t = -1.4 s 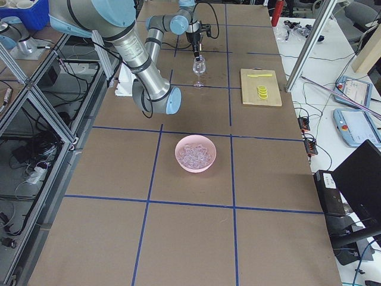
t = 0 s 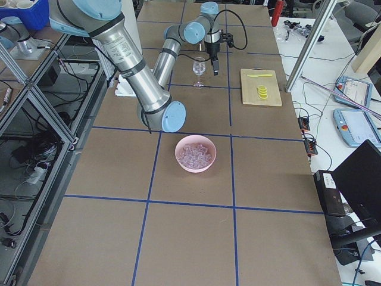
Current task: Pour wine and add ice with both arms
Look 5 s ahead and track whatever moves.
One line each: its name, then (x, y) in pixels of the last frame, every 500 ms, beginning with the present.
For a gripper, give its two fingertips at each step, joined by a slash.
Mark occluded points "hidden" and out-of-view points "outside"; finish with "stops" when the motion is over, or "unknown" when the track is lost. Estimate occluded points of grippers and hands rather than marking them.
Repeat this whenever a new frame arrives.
robot's right gripper: (212, 66)/(215, 75) (227, 94)/(234, 105) (228, 133)/(239, 147) (207, 175)/(213, 194) (190, 191)/(192, 211) (192, 189)/(194, 210) (187, 191)/(189, 212) (181, 192)/(182, 213) (184, 188)/(184, 209) (185, 186)/(186, 207) (186, 185)/(186, 206)

